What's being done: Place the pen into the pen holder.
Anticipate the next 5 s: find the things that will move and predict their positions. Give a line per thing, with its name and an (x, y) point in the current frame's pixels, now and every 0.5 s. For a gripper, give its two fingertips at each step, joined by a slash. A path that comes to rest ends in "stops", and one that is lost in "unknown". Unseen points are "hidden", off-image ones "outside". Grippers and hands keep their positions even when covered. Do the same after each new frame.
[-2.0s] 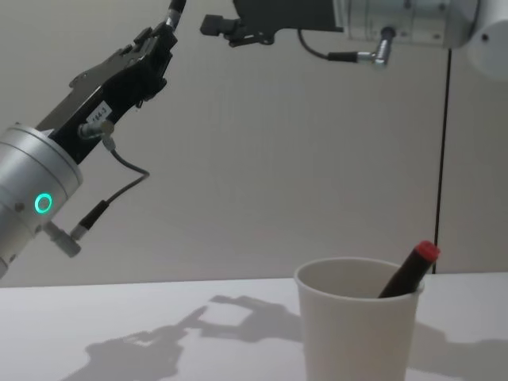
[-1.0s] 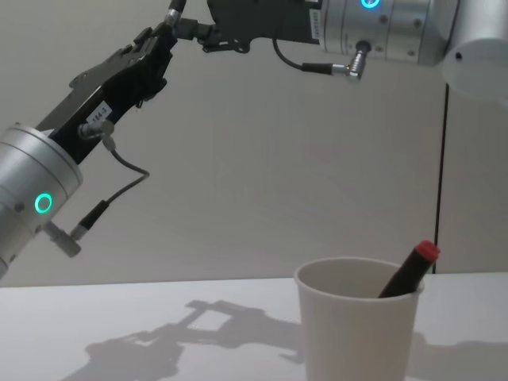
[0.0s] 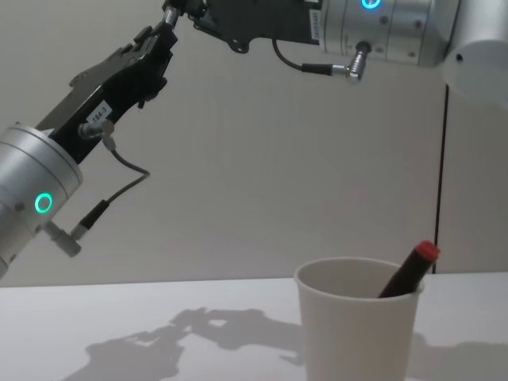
black ballpoint pen: (168, 24) (168, 24) (167, 23) (162, 17) (167, 11) (198, 7) (273, 3) (354, 4) (383, 9) (389, 11) (386, 13)
left gripper: (161, 28)/(169, 28) (161, 28)/(169, 28) (160, 27)/(169, 27) (154, 27)/(169, 24) (139, 37)/(180, 22) (129, 41)/(191, 20) (121, 40)/(187, 19) (106, 47)/(172, 36) (98, 63)/(163, 64) (89, 73)/(152, 82) (86, 76)/(147, 87)
right gripper: (171, 6)/(170, 0) (171, 6)/(170, 0) (170, 4)/(169, 0) (164, 0)/(163, 0) (167, 0)/(165, 0) (200, 0)/(198, 0) outside outside outside outside outside

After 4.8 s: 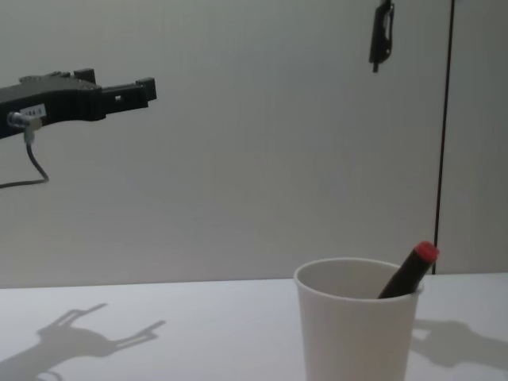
black ballpoint pen: (385, 11) (387, 16) (364, 52) (343, 91) (336, 150) (334, 250) (333, 333) stops
left gripper: (87, 75)/(148, 86) (84, 77)/(146, 88) (84, 77)/(146, 89) (83, 78)/(145, 89) (83, 78)/(145, 89) (83, 78)/(145, 89) (83, 78)/(145, 89) (83, 78)/(145, 89) (87, 81)/(148, 93) (133, 127)/(202, 145) (172, 163)/(246, 186)
right gripper: outside (383, 0)/(377, 0) (355, 21)/(349, 15) (330, 49)/(324, 39) (322, 96)/(314, 87) (326, 126)/(309, 112) (337, 117)/(306, 93) (367, 65)/(329, 35) (425, 5)/(383, 0) outside (486, 13)/(433, 0)

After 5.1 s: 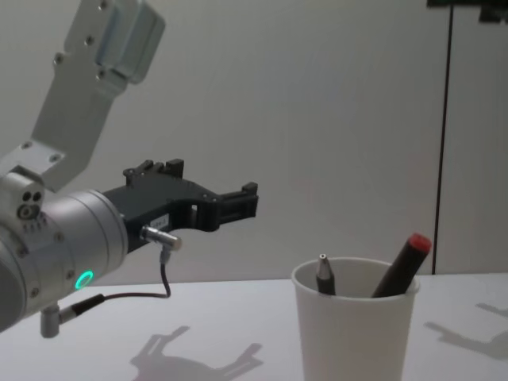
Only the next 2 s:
right gripper: (486, 13)/(433, 0) (493, 80)/(432, 71) (500, 138)/(433, 139) (506, 181)/(437, 191) (506, 197)/(440, 209)

